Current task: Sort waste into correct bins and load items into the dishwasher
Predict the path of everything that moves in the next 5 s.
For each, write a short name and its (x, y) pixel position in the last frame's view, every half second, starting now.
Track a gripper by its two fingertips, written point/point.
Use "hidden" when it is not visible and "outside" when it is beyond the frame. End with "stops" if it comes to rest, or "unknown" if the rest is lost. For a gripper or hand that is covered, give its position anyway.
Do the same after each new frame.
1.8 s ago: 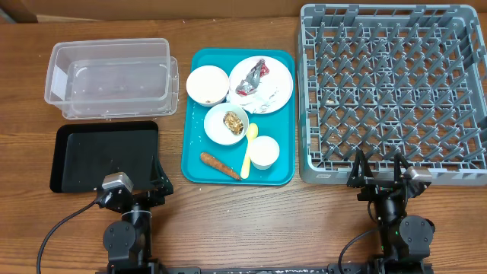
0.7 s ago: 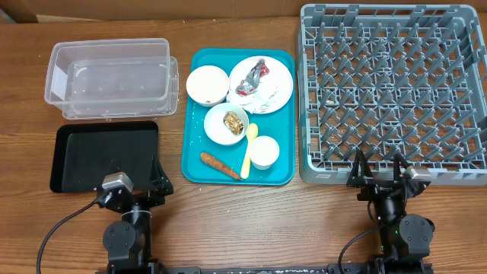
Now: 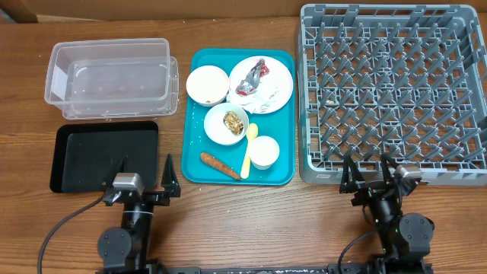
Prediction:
red foil wrapper: (253, 78) (253, 78) (253, 78) hidden hidden hidden hidden (243, 81) (243, 81) hidden (239, 78)
crumpled white napkin: (253, 97) (253, 97) (253, 97) hidden hidden hidden (242, 96) (245, 97) (247, 95) (250, 91) (250, 89)
pale pink plate: (261, 84) (261, 84) (261, 84) (260, 79) (258, 72) (249, 68) (233, 73) (235, 75) stops
pale pink bowl: (208, 85) (208, 85) (208, 85) (208, 85) (207, 85) (204, 90) (197, 107) (196, 113) stops
white rice: (208, 90) (208, 90) (208, 90) (208, 90) (207, 89) (204, 94) (197, 112) hidden hidden (197, 118) (197, 118)
white bowl: (226, 124) (226, 124) (226, 124) (226, 124) (226, 124) (228, 127) (231, 136) stops
brown food scrap: (234, 123) (234, 123) (234, 123) (234, 123) (234, 123) (234, 125) (234, 132) stops
robot's left gripper: (127, 155)/(169, 155) (137, 90)/(181, 104) (215, 33)/(248, 54) (241, 65)/(265, 85) (250, 92)/(265, 114) (252, 95)/(254, 98) (251, 99)/(251, 99) (257, 83)/(260, 86) (247, 72)/(272, 87) (228, 67)/(257, 77) (238, 83)/(250, 87)
robot's right gripper: (346, 157)/(382, 154) (363, 155)/(408, 149) (359, 145)/(402, 144) (344, 149)/(382, 148) (341, 150)/(378, 150) stops

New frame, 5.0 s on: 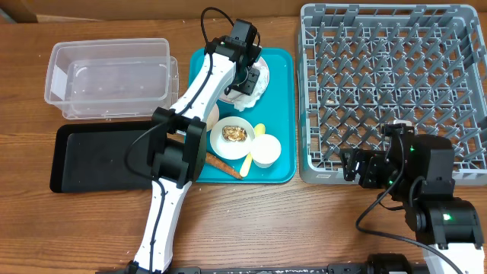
red foil wrapper: (239, 78) hidden hidden hidden (119, 79) (115, 79) stops
crumpled white napkin: (250, 89) (245, 70) (233, 49) (140, 50) (146, 83) stops
robot's left gripper: (238, 83)/(250, 87) (243, 86)/(243, 86) (222, 45)/(222, 45) (128, 48)/(128, 48) (112, 75)/(145, 64) (124, 41)/(161, 29) (177, 49)/(221, 51) (192, 90)/(225, 91) (210, 100)/(230, 101) (213, 106)/(225, 106) (217, 112)/(220, 112)
robot's right gripper: (341, 153)/(376, 153) (339, 153)/(372, 154) (338, 152)/(371, 152) (338, 152)/(371, 152) (338, 153)/(371, 153) (333, 153)/(367, 152) (327, 155)/(360, 154) stops

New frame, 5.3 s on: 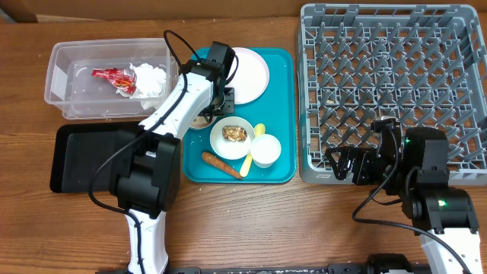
pale pink bowl: (196, 109) (197, 101) (184, 95) (153, 116) (133, 134) (130, 138) (121, 132) (123, 132) (126, 128) (187, 65) (230, 44)
white rice: (196, 114) (196, 107) (183, 101) (151, 123) hidden hidden (116, 164) stops
robot's left gripper: (217, 111)/(218, 111) (218, 98)/(218, 98) (209, 89)/(209, 89) (170, 114)/(171, 114) (161, 131)/(161, 131) (129, 131)/(129, 131) (110, 126)/(110, 126) (109, 126)/(109, 126) (112, 126)/(112, 126) (175, 56)/(175, 56) (259, 55)/(259, 55)
robot's right gripper: (327, 154)/(360, 152) (327, 151)/(360, 149) (327, 151)/(360, 149) (327, 155)/(360, 153) (327, 160)/(359, 159) (327, 165)/(359, 165) stops

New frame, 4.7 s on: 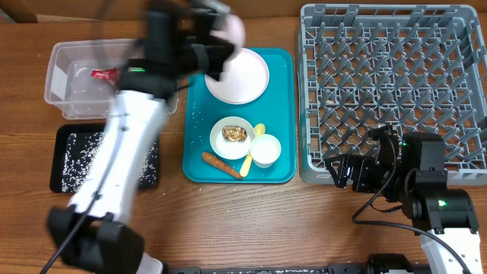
pale pink bowl: (226, 34) (232, 50) (239, 66) stops
white bowl: (232, 138) (232, 138) (232, 138) (232, 138) (232, 138) (232, 138) (220, 123) (215, 116) (182, 124) (150, 132) (118, 139)
brown food scrap: (234, 133) (234, 133) (234, 133) (234, 133) (234, 133) (234, 133) hidden (213, 114) (182, 132) (150, 149) (119, 167)
robot's left gripper: (229, 47)/(229, 47) (252, 71)/(252, 71) (233, 77)/(256, 94) (230, 96)/(260, 106) (237, 117)/(262, 119) (240, 126)/(257, 126) (241, 128)/(241, 128) (235, 117)/(235, 117) (163, 96)/(163, 96) (128, 122)/(128, 122) (109, 132)/(109, 132)

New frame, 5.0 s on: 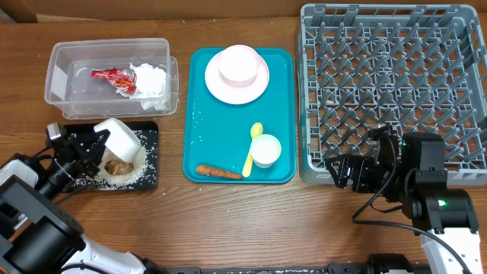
white bowl: (118, 139) (155, 115) (214, 123) (212, 123) (211, 122) (210, 122) hidden (209, 122) stops
robot's left gripper: (109, 132)/(109, 132) (143, 110)/(142, 110) (232, 130)/(232, 130) (228, 133)/(228, 133) (215, 112)/(237, 120) (199, 124)/(220, 126) (207, 164)/(221, 162) (203, 175)/(222, 171) (204, 172)/(223, 168) (207, 168)/(216, 166) (213, 159)/(222, 159)

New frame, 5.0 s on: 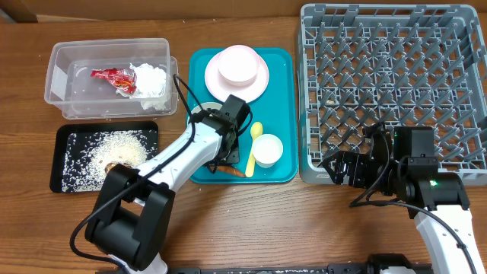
carrot: (223, 169) (222, 170) (221, 170) (221, 170) (222, 170) (222, 166) (219, 148) (169, 139) (123, 144) (126, 144) (129, 143)
robot's left gripper: (213, 159)/(222, 159) (209, 155)/(232, 161) (212, 168)/(230, 168) (209, 169)/(229, 160) (209, 176)/(226, 167) (217, 172)/(219, 171) (223, 136)/(226, 135) (146, 130)/(149, 128) (121, 158)/(122, 156) (118, 161)/(127, 138) (106, 116)/(116, 104)

